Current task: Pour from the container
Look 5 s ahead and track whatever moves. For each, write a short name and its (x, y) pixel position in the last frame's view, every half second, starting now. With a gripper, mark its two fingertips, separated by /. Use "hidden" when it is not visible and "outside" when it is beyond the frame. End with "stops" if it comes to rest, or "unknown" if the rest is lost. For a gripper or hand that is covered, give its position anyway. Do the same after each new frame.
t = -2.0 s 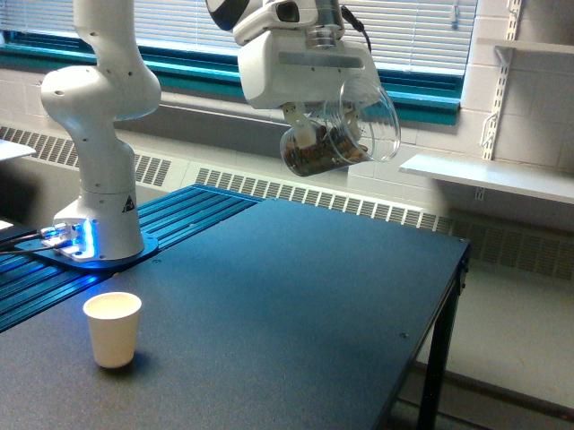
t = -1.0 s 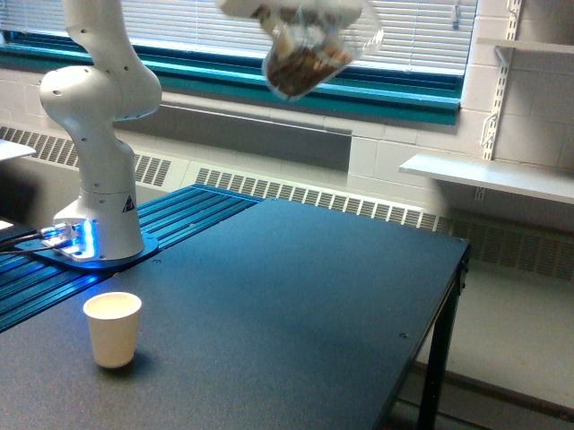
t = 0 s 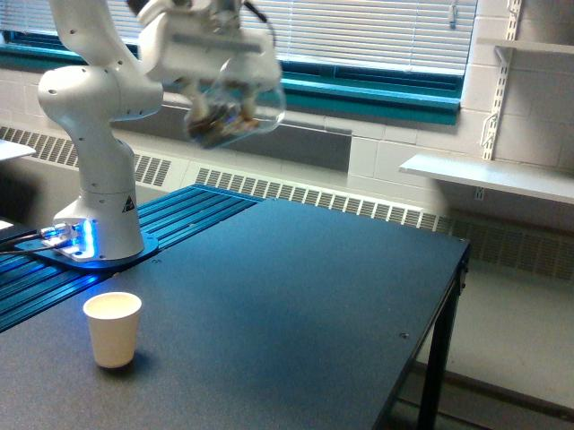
clear plastic cup: (236, 106) (196, 143) (173, 162) (151, 180) (131, 205) (128, 222) (124, 236) (124, 250) (124, 257) (116, 261) (107, 264)
brown almonds: (218, 125) (190, 157) (168, 172) (146, 187) (126, 208) (124, 222) (119, 234) (118, 248) (118, 257) (110, 261) (101, 265)
gripper: (225, 116)/(230, 116) (185, 153)/(190, 153) (166, 166)/(171, 166) (145, 180)/(151, 179) (123, 205)/(129, 204) (127, 222)/(132, 221) (118, 233)/(124, 232) (112, 245)/(118, 244) (115, 251)/(120, 251) (106, 254)/(112, 253) (97, 259)/(102, 258)

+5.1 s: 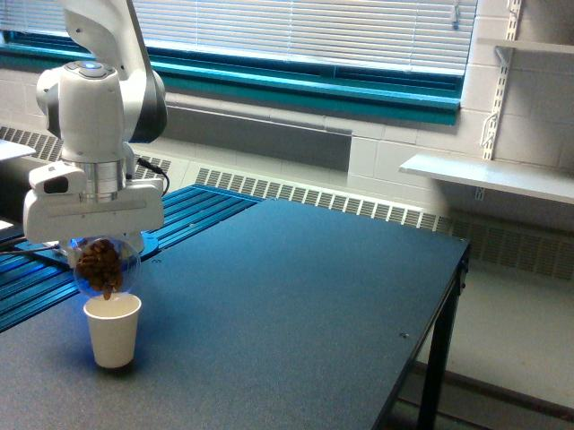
clear plastic cup: (106, 265) (110, 267) (115, 268) (114, 270) (105, 271) (106, 272) (117, 271) stops
brown almonds: (100, 266) (104, 268) (109, 270) (109, 273) (100, 275) (100, 276) (110, 275) (113, 278) (109, 278) (111, 278) (108, 273)

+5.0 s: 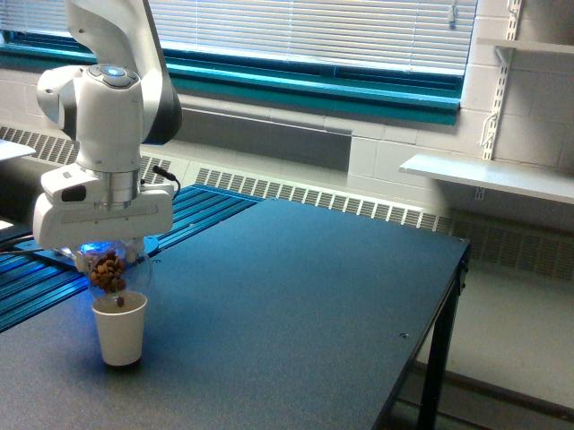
clear plastic cup: (117, 270) (118, 272) (124, 273) (126, 274) (126, 272) (126, 271) (128, 268) (130, 265) (129, 262) stops
brown almonds: (108, 273) (109, 275) (116, 278) (118, 280) (118, 278) (119, 277) (121, 275) (123, 272) (121, 270) (123, 269) (126, 270)
gripper: (103, 262)/(109, 261) (104, 263)/(109, 263) (109, 265)/(114, 264) (111, 265)/(116, 264) (111, 266)/(116, 265) (111, 265)/(116, 264) (113, 264)/(118, 263) (115, 260)/(120, 259) (113, 256)/(118, 255) stops

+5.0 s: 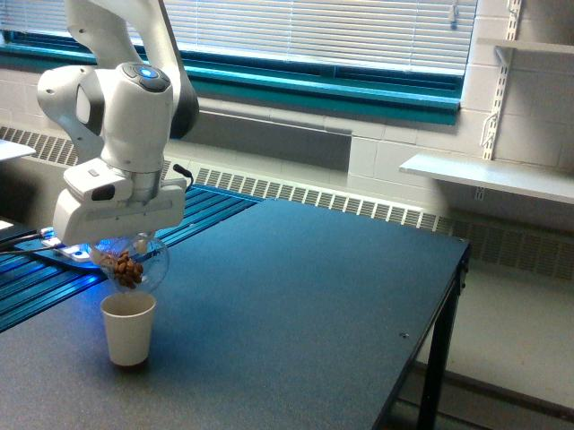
clear plastic cup: (134, 261) (131, 264) (129, 266) (129, 266) (128, 265) (126, 264) (122, 264) (117, 265) stops
brown almonds: (126, 270) (124, 273) (121, 275) (121, 277) (120, 277) (118, 276) (114, 278) (110, 280) (106, 280) (102, 276) (109, 282)
gripper: (116, 255)/(121, 254) (111, 259)/(116, 258) (112, 260)/(117, 259) (113, 260)/(117, 259) (111, 258)/(116, 258) (109, 257)/(114, 257) (105, 257)/(110, 257) (97, 258)/(102, 257) (96, 257)/(100, 256) (94, 256)/(98, 255) (97, 253)/(102, 252)

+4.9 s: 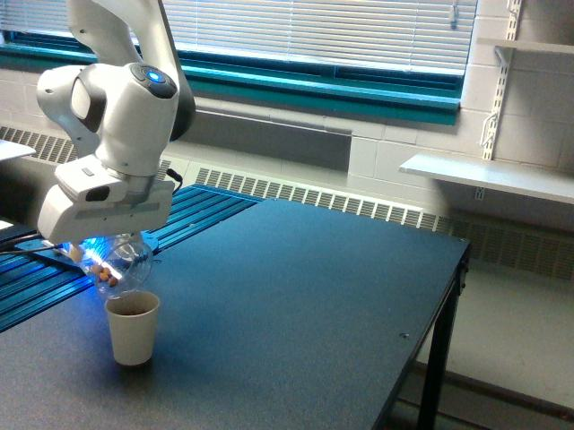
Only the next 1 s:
brown almonds: (105, 276) (127, 307) (132, 313)

